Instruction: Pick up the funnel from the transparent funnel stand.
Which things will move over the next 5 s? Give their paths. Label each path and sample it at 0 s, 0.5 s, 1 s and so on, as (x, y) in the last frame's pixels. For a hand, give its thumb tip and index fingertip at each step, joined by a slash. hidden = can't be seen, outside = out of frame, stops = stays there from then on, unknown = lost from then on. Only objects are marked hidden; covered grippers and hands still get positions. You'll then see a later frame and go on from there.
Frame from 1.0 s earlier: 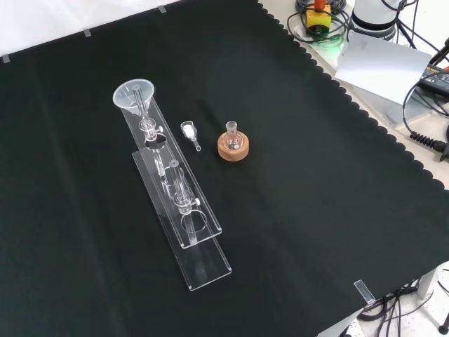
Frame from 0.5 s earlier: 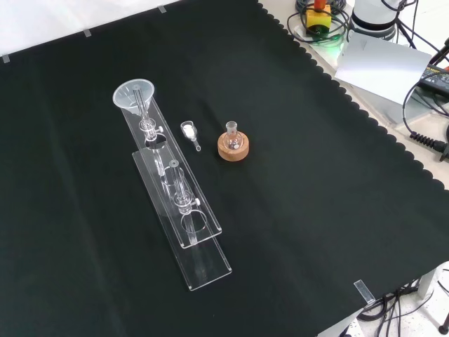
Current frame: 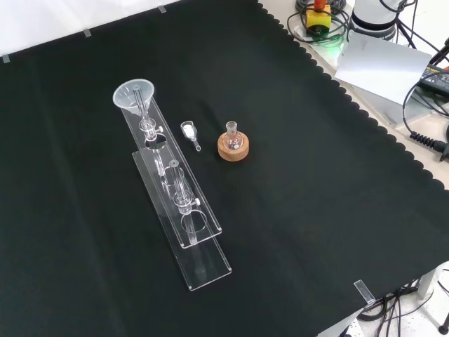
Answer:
five-fingered robot hand: outside outside outside (154, 52)/(86, 50) (160, 63)/(92, 64) (165, 78)/(96, 82) (163, 90)/(95, 95) (164, 96)/(96, 102) (166, 98)/(98, 105) (166, 100)/(99, 108) (168, 101)/(109, 111)

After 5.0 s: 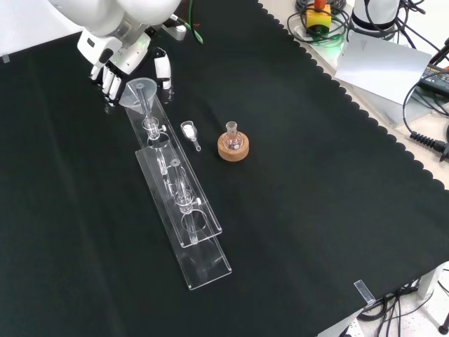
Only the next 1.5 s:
translucent plastic funnel: (139, 97) (141, 85) (142, 62) (147, 46)
five-fingered robot hand: (168, 101)/(109, 111) (169, 93)/(112, 97) (171, 74)/(111, 74) (177, 61)/(116, 59)

